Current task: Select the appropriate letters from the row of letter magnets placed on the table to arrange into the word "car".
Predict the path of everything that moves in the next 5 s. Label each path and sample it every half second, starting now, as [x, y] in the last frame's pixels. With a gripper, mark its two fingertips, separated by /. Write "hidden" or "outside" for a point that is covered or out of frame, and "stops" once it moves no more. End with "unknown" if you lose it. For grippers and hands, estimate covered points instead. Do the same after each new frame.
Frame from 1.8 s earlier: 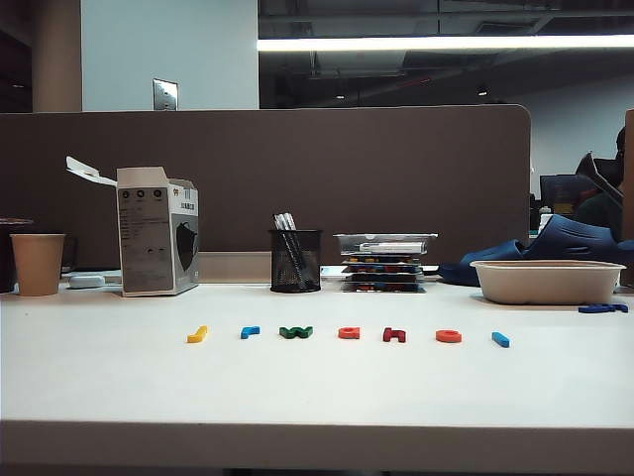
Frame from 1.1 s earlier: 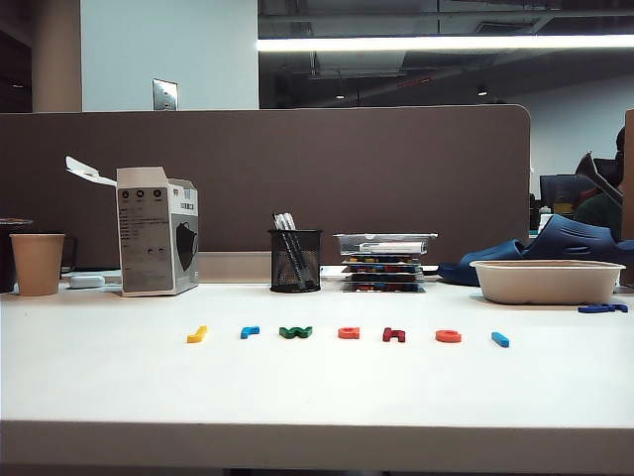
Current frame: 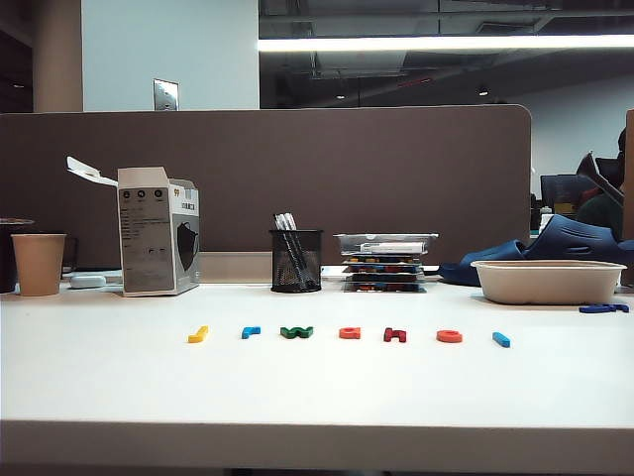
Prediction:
robot's right gripper: outside outside outside outside outside outside outside outside outside outside [482, 92]/[482, 93]

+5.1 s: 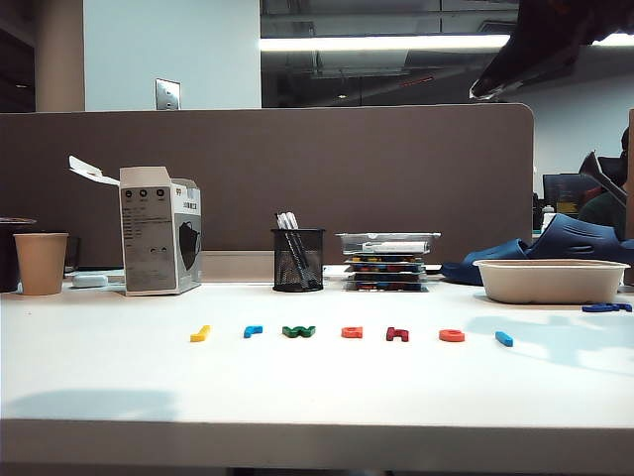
robot's right gripper: [477, 94]/[477, 94] [460, 175]/[460, 176] [455, 258]/[453, 257] [450, 270]/[448, 269] [425, 239]/[424, 239] [437, 230]/[435, 232] [445, 233]/[445, 236] [444, 205]/[445, 208] [449, 237]/[451, 238] [451, 287]/[450, 284] [458, 319]/[457, 313]

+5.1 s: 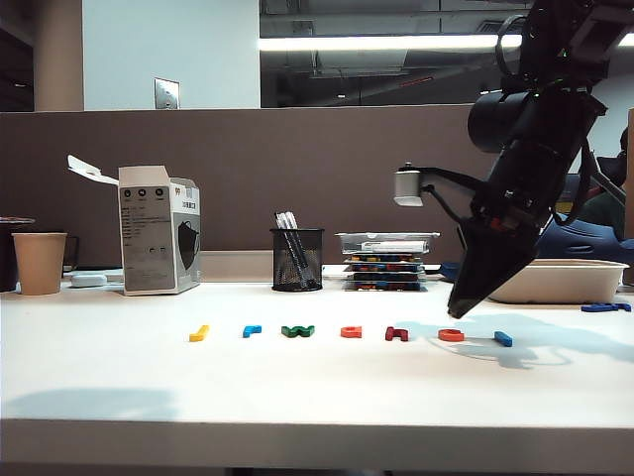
robot's right gripper: [454, 317]/[453, 309] [446, 316]/[445, 309] [446, 338]/[446, 331] [442, 340]/[443, 333] [459, 339]/[459, 334] [455, 340]/[455, 336] [454, 340]/[454, 335] [451, 340]/[452, 335] [450, 339]/[451, 336] [451, 339]/[452, 337] [444, 319]/[445, 318]

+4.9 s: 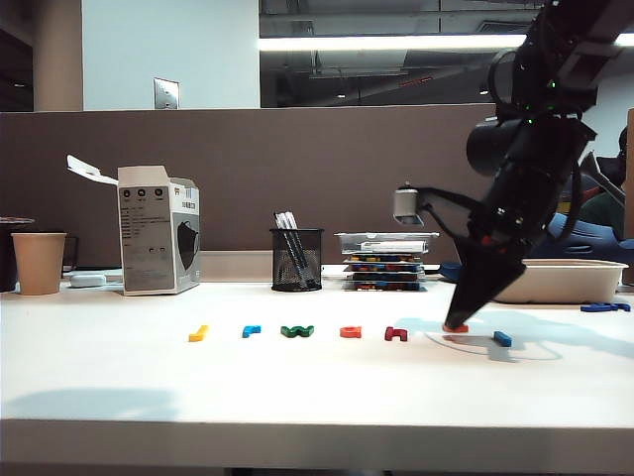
red letter c magnet: [456, 327] [425, 315] [377, 318] [297, 311] [265, 305] [244, 319] [236, 335] [233, 338] [230, 341] [219, 358] [214, 364]
robot's right gripper: [450, 328]/[451, 327] [420, 316]/[421, 316] [368, 318]/[371, 320] [287, 309]/[296, 312] [251, 303]/[265, 307] [230, 312]/[246, 313] [217, 334]/[235, 335] [213, 339]/[231, 340] [213, 340]/[231, 340] [200, 363]/[219, 362] [196, 365]/[223, 364]

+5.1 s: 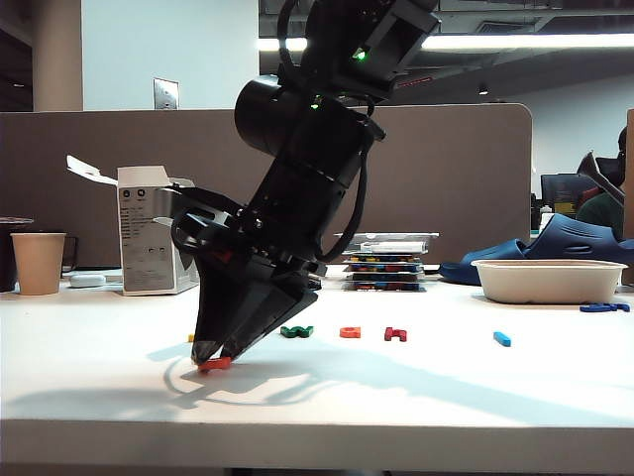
robot's right gripper: [196, 365]/[223, 364] [193, 364]/[230, 362] [199, 353]/[234, 351] [199, 320]/[233, 320] [287, 262]/[312, 261] [346, 278]/[353, 272] [337, 296]/[344, 290] [343, 319]/[349, 311] [345, 323]/[351, 315] [345, 333]/[350, 324] [347, 337]/[352, 329]

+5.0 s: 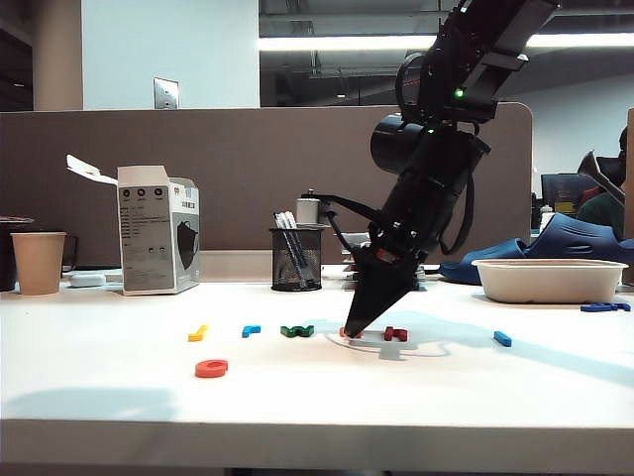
orange-red letter a magnet: [350, 332] [350, 332] [350, 332] [350, 332] [351, 325] [355, 305] [344, 314] [294, 315] [284, 335] [276, 355] [269, 368]
robot's right gripper: [347, 337]/[352, 330] [348, 338]/[352, 333] [351, 339]/[354, 334] [352, 338]/[354, 334] [354, 330]/[356, 326] [360, 309]/[362, 307] [345, 316]/[346, 317] [295, 316]/[299, 317] [278, 343]/[283, 344] [268, 359]/[274, 359] [269, 371]/[275, 371]

